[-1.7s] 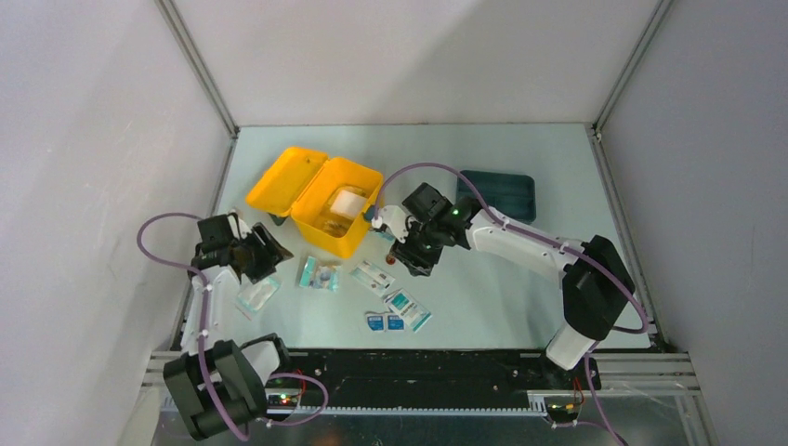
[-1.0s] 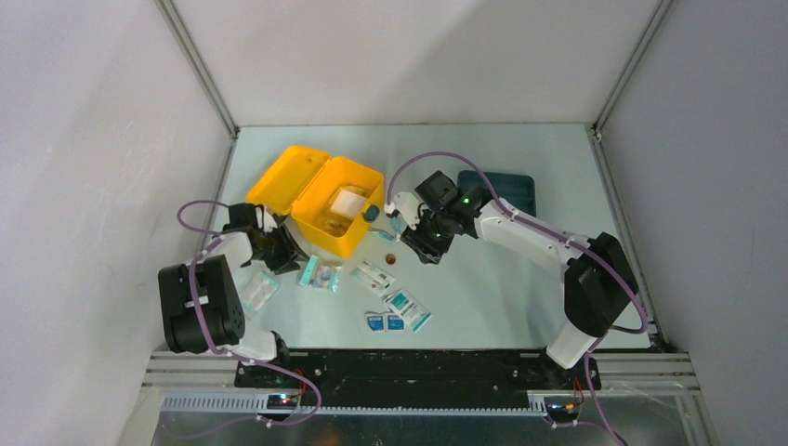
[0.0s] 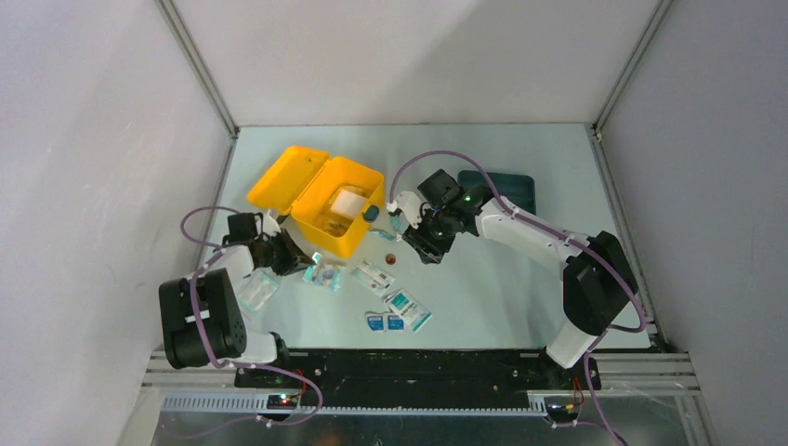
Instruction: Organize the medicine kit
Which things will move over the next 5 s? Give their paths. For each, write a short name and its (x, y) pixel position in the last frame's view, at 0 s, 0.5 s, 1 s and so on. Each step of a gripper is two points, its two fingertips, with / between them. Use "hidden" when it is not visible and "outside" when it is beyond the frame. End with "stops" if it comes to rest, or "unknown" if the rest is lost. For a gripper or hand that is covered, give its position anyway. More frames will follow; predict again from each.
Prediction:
clear supply bag with teal strip: (324, 272) (346, 274) (352, 226) (343, 195) (339, 211) (334, 223) stops
robot's left gripper: (312, 263)/(314, 262) (326, 254)/(326, 254) (348, 214)/(348, 214) (333, 175)/(333, 175) (339, 206)/(339, 206) (332, 211)/(333, 212) (306, 197)/(322, 200) (306, 193)/(322, 196) (312, 195)/(328, 197) (332, 197)/(347, 202) (376, 205)/(388, 215)
robot's right gripper: (424, 261)/(430, 247) (425, 260)/(432, 247) (434, 250)/(442, 238) (439, 245)/(448, 231) (440, 245)/(450, 230) (442, 235)/(463, 215) (437, 233)/(456, 221) (427, 228)/(440, 222) (432, 229)/(439, 226) (437, 231)/(439, 230) (429, 210)/(431, 208)

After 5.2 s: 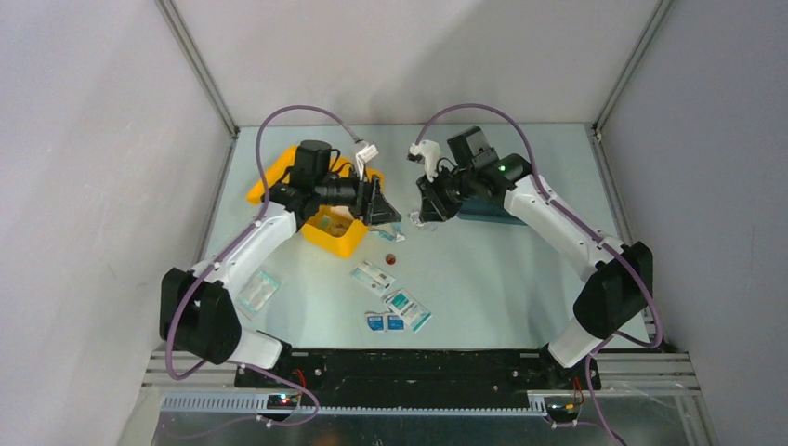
small clear bag with tape roll: (422, 221) (416, 234) (413, 232) (354, 194) (332, 224) (333, 227) stops
robot's left gripper: (390, 206)/(401, 217) (402, 219)/(409, 226) (407, 224)/(408, 225) (345, 189)/(346, 189) (328, 218)/(329, 218) (326, 229)/(335, 233) (302, 190)/(326, 202) (310, 205)/(338, 217) (314, 221)/(338, 235) (337, 205)/(360, 220) (245, 216)/(281, 228)
robot's right gripper: (421, 218)/(423, 216) (413, 230)/(414, 228) (414, 231)/(420, 222) (439, 222)/(449, 210) (439, 225)/(448, 213) (438, 226)/(448, 215) (441, 218)/(455, 207) (449, 188)/(468, 184) (435, 225)/(447, 216) (448, 226)/(461, 216) (448, 226)/(461, 216)

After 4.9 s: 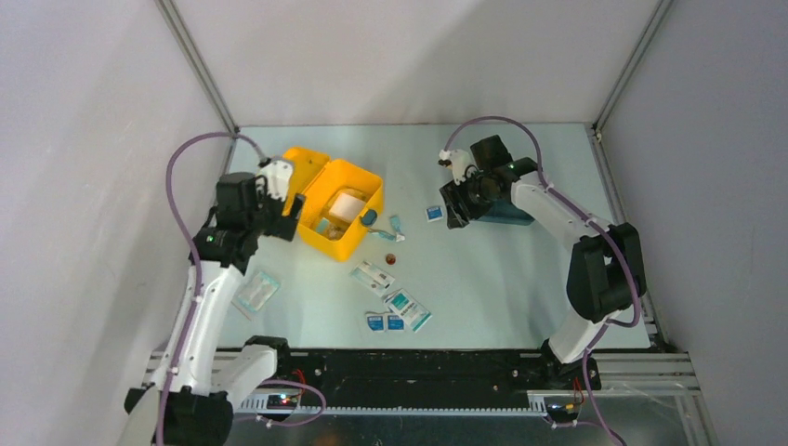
flat translucent gauze packet: (256, 293) (256, 293) (258, 293) (265, 283) (293, 255) (321, 233) (322, 191) (333, 175) (348, 183) (348, 195) (348, 195)
robot's left gripper: (256, 205)/(292, 218) (235, 276)/(265, 282) (247, 282)/(266, 285) (254, 267)/(260, 268) (285, 251)/(285, 251) (312, 216)/(312, 216) (309, 180)/(309, 180) (322, 167)/(322, 167) (334, 184)/(334, 184) (334, 192)/(336, 183) (305, 150)/(317, 140)
robot's right gripper: (449, 226)/(462, 216) (432, 238)/(444, 225) (432, 243)/(442, 229) (431, 244)/(441, 231) (429, 244)/(439, 230) (416, 249)/(424, 234) (422, 248)/(431, 233) (427, 245)/(436, 231) (430, 244)/(440, 231) (430, 243)/(440, 230) (460, 220)/(473, 208)

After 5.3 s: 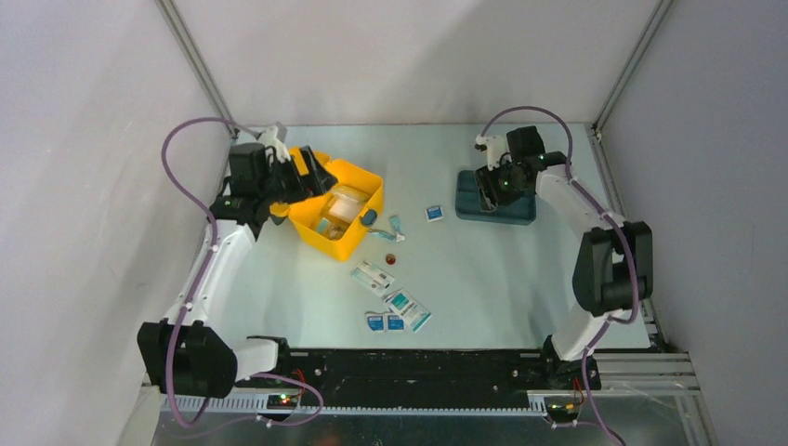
dark teal divided tray: (496, 197) (496, 197) (496, 199) (472, 183) (389, 179) (334, 191) (329, 196) stops
robot's left gripper: (307, 186)/(334, 178) (312, 198)/(339, 192) (293, 194)/(321, 188) (263, 234)/(282, 212) (248, 226)/(266, 203) (239, 220)/(258, 197) stops
robot's right gripper: (482, 208)/(496, 201) (489, 209)/(498, 208) (495, 212)/(495, 212) (495, 202)/(495, 202) (390, 190)/(390, 190) (355, 191)/(355, 191) (351, 200)/(351, 200) (348, 205)/(348, 205) (352, 202)/(352, 202) (352, 204)/(352, 204) (351, 200)/(358, 191)

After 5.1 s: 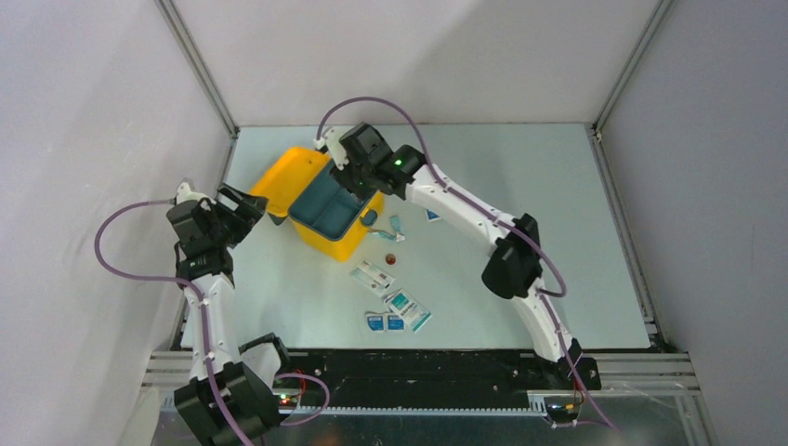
white and teal sachet: (408, 309) (408, 309) (408, 309) (408, 309) (408, 309) (408, 309) (408, 309) (410, 295) (415, 273) (413, 245) (404, 212)
robot's left gripper: (247, 220)/(264, 199) (303, 180)/(322, 175) (328, 186)/(349, 183) (328, 189)/(350, 186) (330, 176)/(354, 183) (303, 191)/(329, 207) (303, 208)/(329, 220) (299, 204)/(326, 215) (301, 204)/(328, 214) (333, 194)/(355, 203) (361, 195)/(379, 197)
robot's right gripper: (353, 193)/(360, 183) (428, 201)/(437, 190) (453, 190)/(465, 182) (449, 189)/(460, 181) (443, 196)/(454, 186) (428, 234)/(436, 220) (408, 288)/(412, 273) (400, 309)/(404, 298) (405, 298)/(405, 298) (402, 218)/(402, 218) (403, 199)/(403, 199)

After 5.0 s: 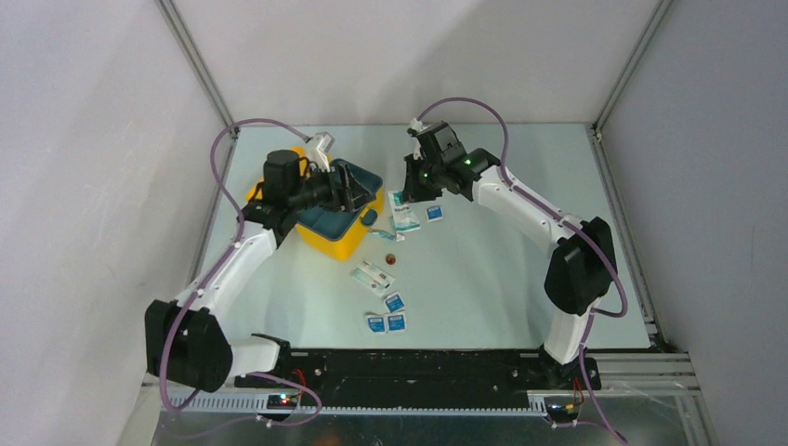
white and teal sachet: (404, 212) (403, 208) (392, 202) (367, 189) (358, 186) (360, 184) (364, 179) (361, 188) stops
robot's left gripper: (356, 194)/(375, 196) (392, 203)/(396, 203) (396, 204)/(396, 204) (359, 175)/(359, 175) (357, 186)/(357, 186) (358, 182)/(358, 182) (363, 175)/(363, 175) (360, 184)/(360, 184) (359, 189)/(359, 189) (354, 179)/(358, 183) (346, 175)/(351, 178)
robot's right gripper: (402, 200)/(402, 200) (402, 194)/(402, 194) (398, 193)/(407, 194) (425, 195)/(441, 194) (424, 197)/(439, 195) (425, 198)/(440, 196) stops

